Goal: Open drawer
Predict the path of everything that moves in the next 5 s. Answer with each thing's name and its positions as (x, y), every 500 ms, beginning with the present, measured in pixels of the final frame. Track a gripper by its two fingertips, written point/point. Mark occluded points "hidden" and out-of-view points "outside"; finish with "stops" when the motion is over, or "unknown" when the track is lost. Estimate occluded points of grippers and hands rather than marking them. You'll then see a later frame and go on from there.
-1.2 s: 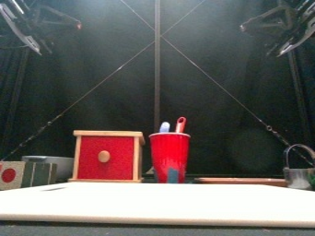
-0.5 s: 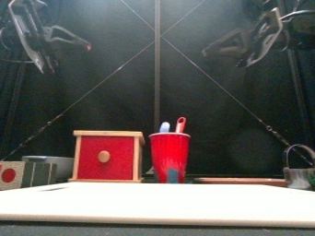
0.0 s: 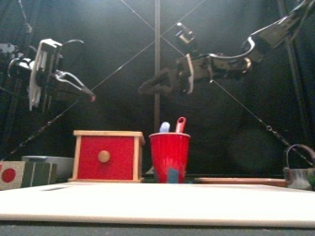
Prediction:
red drawer with wooden knob: (106, 158) (106, 158) (106, 158) (106, 158) (106, 158) (106, 158) (107, 158) (105, 157) (101, 157) stops
robot's left gripper: (86, 95)/(86, 95) (85, 117)/(85, 117) (86, 119)/(87, 119) (80, 141)/(95, 121) (84, 153)/(104, 131) (86, 158)/(106, 138) (91, 158)/(109, 138) (89, 158)/(104, 143) (81, 155)/(98, 138) (76, 154)/(95, 136) (77, 160)/(96, 141)
robot's right gripper: (144, 88)/(144, 88) (113, 110)/(113, 110) (113, 127)/(113, 127) (111, 129)/(111, 129) stops

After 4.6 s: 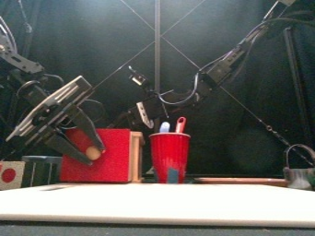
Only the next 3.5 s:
robot's left gripper: (76, 154)/(95, 136) (78, 160)/(97, 141) (77, 155)/(96, 136) (79, 154)/(98, 134) (77, 155)/(100, 131) (78, 153)/(104, 124) (74, 147)/(101, 115) (54, 115)/(74, 79)

